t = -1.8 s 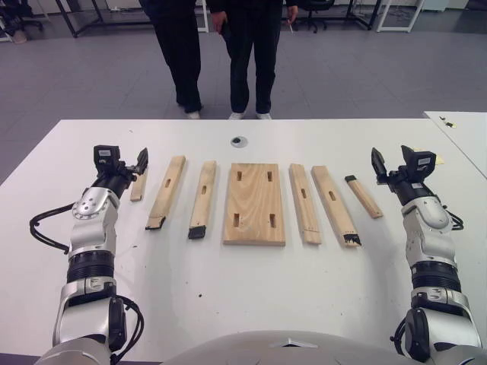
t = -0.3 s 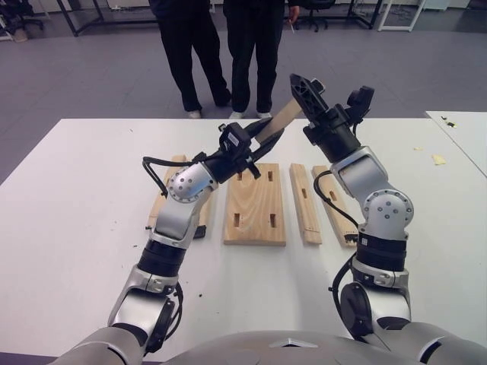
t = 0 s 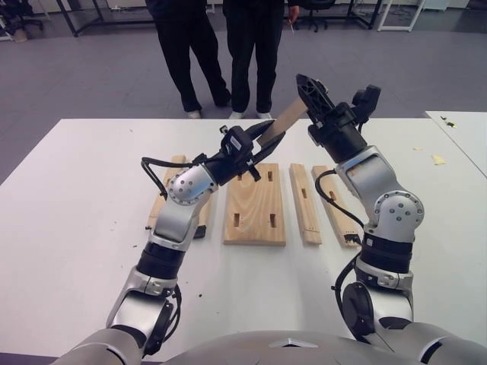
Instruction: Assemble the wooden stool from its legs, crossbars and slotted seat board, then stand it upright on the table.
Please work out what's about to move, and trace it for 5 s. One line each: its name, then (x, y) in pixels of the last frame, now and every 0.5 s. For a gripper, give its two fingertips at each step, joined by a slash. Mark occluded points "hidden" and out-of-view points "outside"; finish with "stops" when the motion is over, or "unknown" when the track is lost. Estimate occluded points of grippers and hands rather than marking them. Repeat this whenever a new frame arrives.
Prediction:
short wooden crossbar: (290, 116) (319, 154) (326, 178) (330, 179) (325, 179) (318, 178) (312, 179) (312, 179) (316, 173) (303, 151) (284, 141)
plain slotted wooden leg: (305, 203) (305, 203) (305, 203) (305, 203) (307, 203) (307, 204) (306, 204) (307, 204) (311, 198) (291, 171) (264, 151)
left gripper: (274, 120)/(285, 132) (230, 120)/(249, 130) (212, 122)/(234, 132) (215, 125)/(237, 134) (217, 127)/(239, 136) (221, 130)/(242, 142) (223, 135)/(244, 148) (224, 135)/(245, 149) (220, 134)/(242, 143) (226, 120)/(243, 122) (237, 109)/(248, 106)
right gripper: (298, 75)/(312, 80) (329, 122)/(341, 126) (336, 153)/(346, 157) (342, 156)/(351, 159) (333, 154)/(342, 157) (318, 156)/(327, 157) (301, 165)/(316, 162) (297, 188)/(321, 181) (303, 205)/(325, 198) (290, 183)/(308, 172) (270, 171)/(286, 154)

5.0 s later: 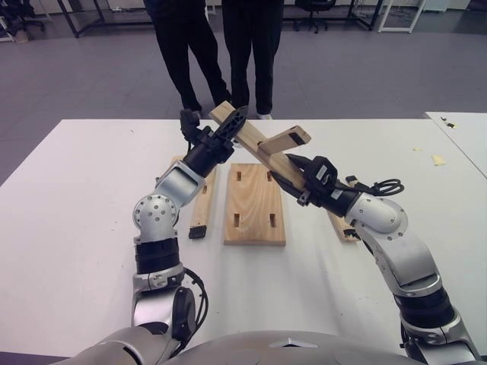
short wooden crossbar: (284, 141) (240, 174) (238, 183) (240, 192) (255, 195) (262, 192) stops
plain slotted wooden leg: (264, 151) (215, 185) (207, 188) (204, 191) (217, 188) (223, 182) stops
wooden leg with black tip: (202, 199) (202, 199) (202, 199) (202, 199) (202, 199) (202, 199) (202, 199) (200, 198) (194, 196) (259, 47) (268, 48)
left gripper: (237, 109)/(248, 106) (184, 153)/(196, 150) (179, 156)/(192, 153) (180, 159)/(195, 156) (203, 158)/(218, 157) (199, 114)/(231, 118) (180, 106)/(226, 115) (183, 199)/(208, 200) (179, 207)/(198, 211) (227, 73)/(249, 90) (234, 73)/(257, 90)
right gripper: (270, 171)/(286, 154) (292, 209)/(308, 191) (297, 210)/(315, 194) (300, 208)/(319, 193) (294, 193)/(314, 178) (303, 188)/(324, 176) (318, 187)/(341, 177) (323, 190)/(346, 180) (320, 189)/(345, 180) (306, 0)/(321, 0) (314, 5)/(327, 1)

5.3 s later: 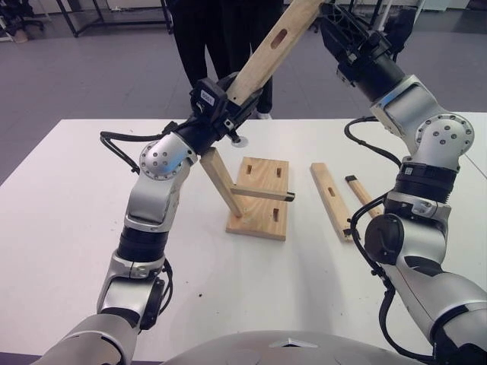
slotted wooden seat board: (260, 198) (262, 198) (262, 198) (267, 198) (272, 199) (277, 200) (275, 195) (279, 192) (282, 192) (284, 194) (284, 196)
short wooden crossbar: (262, 192) (264, 194) (264, 194) (274, 193) (285, 192) (295, 191) (291, 186) (286, 183) (294, 184) (300, 186) (302, 187)
plain slotted wooden leg: (223, 182) (224, 184) (224, 184) (235, 187) (247, 190) (258, 193) (256, 187) (248, 174) (256, 174) (264, 181) (268, 187)
wooden leg with black tip: (273, 49) (289, 56) (337, 44) (336, 90) (334, 135) (333, 181) (328, 176) (327, 182) (334, 183) (339, 179) (342, 177)
left gripper: (238, 72)/(262, 90) (248, 76)/(272, 97) (221, 56)/(246, 78) (223, 110)/(249, 128) (225, 164)/(251, 178) (227, 217)/(254, 228) (224, 212)/(252, 222) (207, 178)/(240, 181) (215, 148)/(249, 147) (221, 144)/(255, 147) (197, 142)/(232, 146)
right gripper: (320, 8)/(330, 2) (325, 0)/(339, 0) (377, 0)/(393, 0) (363, 52)/(379, 52) (349, 105)/(366, 105) (335, 157)/(353, 157) (312, 177)/(339, 169) (306, 221)/(321, 211) (341, 188)/(365, 178) (356, 163)/(385, 154) (310, 164)/(332, 156)

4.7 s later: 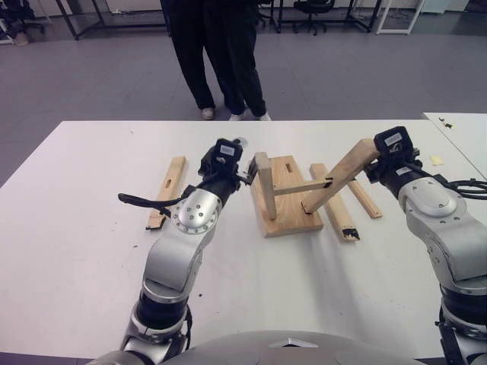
slotted wooden seat board: (285, 195) (283, 197) (279, 198) (275, 199) (276, 214) (281, 243) (281, 244) (271, 241) (256, 227) stops
short wooden crossbar: (302, 186) (302, 188) (293, 189) (285, 191) (266, 196) (239, 205) (244, 200) (258, 176) (256, 162) stops
plain slotted wooden leg: (267, 186) (268, 188) (258, 186) (247, 184) (239, 182) (235, 180) (247, 177) (287, 163) (287, 156) stops
wooden leg with black tip: (341, 176) (342, 178) (333, 182) (324, 186) (292, 207) (239, 243) (235, 230) (226, 177) (224, 157) stops
short wooden crossbar: (364, 196) (364, 196) (364, 196) (364, 196) (364, 196) hidden hidden hidden (364, 196) (362, 197) (311, 89)
left gripper: (223, 149)/(257, 155) (180, 137)/(215, 140) (187, 145)/(222, 148) (194, 153)/(229, 155) (186, 168)/(218, 176) (172, 202)/(194, 225) (210, 240)/(220, 273) (215, 195)/(231, 217) (190, 172)/(212, 186) (144, 146)/(175, 151) (195, 51)/(218, 52)
right gripper: (357, 156)/(386, 146) (279, 170)/(296, 163) (298, 162)/(319, 153) (318, 154)/(342, 142) (308, 157)/(329, 141) (271, 177)/(282, 155) (301, 197)/(306, 179) (288, 211)/(288, 193) (311, 202)/(323, 188) (356, 200)/(374, 194) (308, 100)/(325, 84)

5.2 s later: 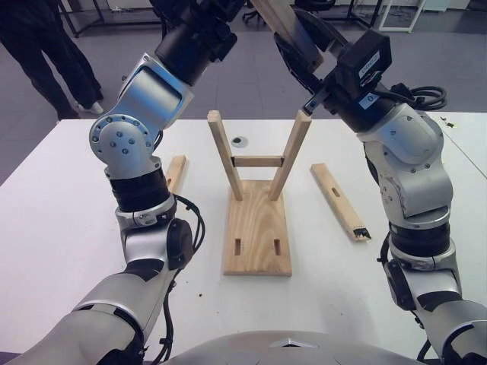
wooden leg with black-edged tip: (167, 192) (167, 192) (167, 192) (167, 192) (166, 192) (163, 192) (163, 191) (164, 191) (164, 187) (191, 79) (246, 88)
short wooden crossbar: (278, 17) (281, 20) (157, 61) (128, 130) (146, 167) (150, 167) (155, 166) (156, 165) (156, 165) (161, 58) (215, 72)
left gripper: (240, 0)/(255, 0) (257, 0)/(272, 0) (130, 37)/(145, 36) (107, 111)/(119, 110) (131, 152)/(141, 151) (139, 152)/(149, 152) (146, 160)/(160, 161) (145, 181)/(171, 184) (150, 192)/(170, 197) (166, 104)/(190, 114) (187, 103)/(211, 120)
right gripper: (275, 33)/(295, 10) (274, 35)/(294, 11) (348, 35)/(382, 13) (370, 93)/(401, 80) (359, 134)/(384, 125) (356, 134)/(381, 124) (351, 134)/(377, 124) (351, 132)/(377, 122) (348, 133)/(374, 123) (345, 27)/(363, 25) (353, 39)/(368, 40)

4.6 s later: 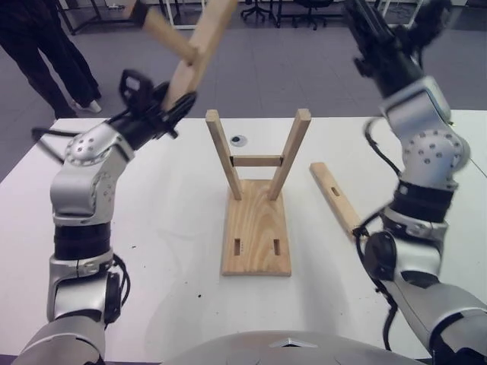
slotted wooden seat board: (256, 227) (256, 227) (256, 227) (258, 225) (265, 221) (271, 217) (270, 217) (270, 216) (278, 214) stops
plain slotted wooden leg: (289, 156) (289, 156) (289, 156) (289, 155) (290, 152) (292, 147) (289, 146) (286, 144) (286, 140) stops
wooden leg with black-edged tip: (198, 52) (258, 98) (319, 144) (329, 187) (332, 199) (335, 193) (325, 194) (320, 193) (333, 185) stops
wooden leg with ragged black tape: (339, 202) (339, 202) (339, 202) (339, 202) (339, 202) (339, 202) (339, 202) (339, 202) (339, 202) (338, 202) (346, 162)
short wooden crossbar: (162, 31) (228, 83) (294, 134) (301, 178) (298, 194) (295, 193) (285, 201) (280, 207) (297, 205) stops
left gripper: (170, 82)/(196, 93) (191, 108)/(214, 126) (211, 134)/(233, 160) (206, 202)/(228, 221) (209, 230)/(233, 245) (221, 227)/(248, 240) (228, 226)/(254, 239) (223, 219)/(249, 232) (185, 196)/(214, 203) (196, 181)/(225, 188) (213, 150)/(238, 156)
right gripper: (344, 0)/(361, 0) (355, 49)/(370, 49) (367, 97)/(380, 99) (358, 145)/(371, 147) (354, 160)/(368, 163) (351, 155)/(367, 159) (334, 159)/(352, 161) (325, 155)/(347, 153) (344, 142)/(373, 134) (337, 213)/(360, 208) (342, 181)/(365, 174)

